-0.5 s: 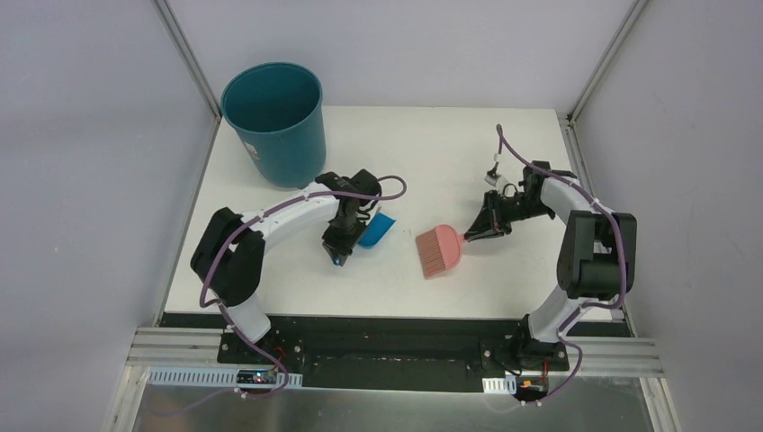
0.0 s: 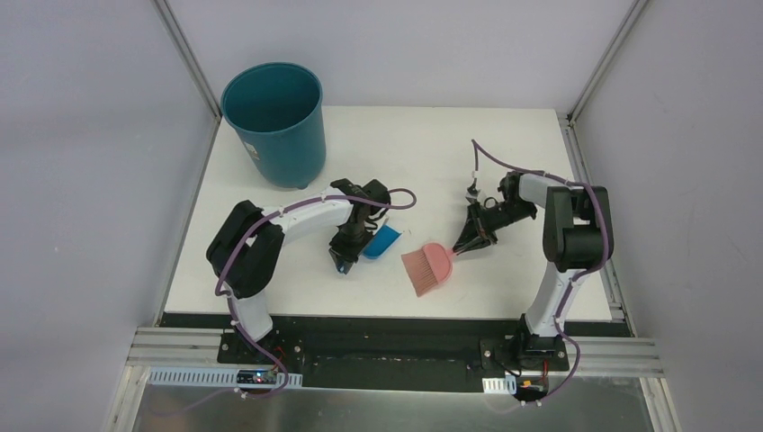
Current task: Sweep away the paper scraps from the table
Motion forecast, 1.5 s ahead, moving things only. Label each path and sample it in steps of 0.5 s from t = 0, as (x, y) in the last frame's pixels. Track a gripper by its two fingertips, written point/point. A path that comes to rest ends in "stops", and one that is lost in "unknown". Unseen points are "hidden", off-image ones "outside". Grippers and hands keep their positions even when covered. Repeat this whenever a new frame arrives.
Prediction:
robot's left gripper: (342, 269)/(345, 271) (346, 274)/(351, 277) (343, 266)/(353, 273) (325, 221)/(339, 225)
robot's right gripper: (454, 251)/(454, 251) (450, 254)/(457, 259) (473, 243)/(486, 243) (475, 195)/(504, 193)

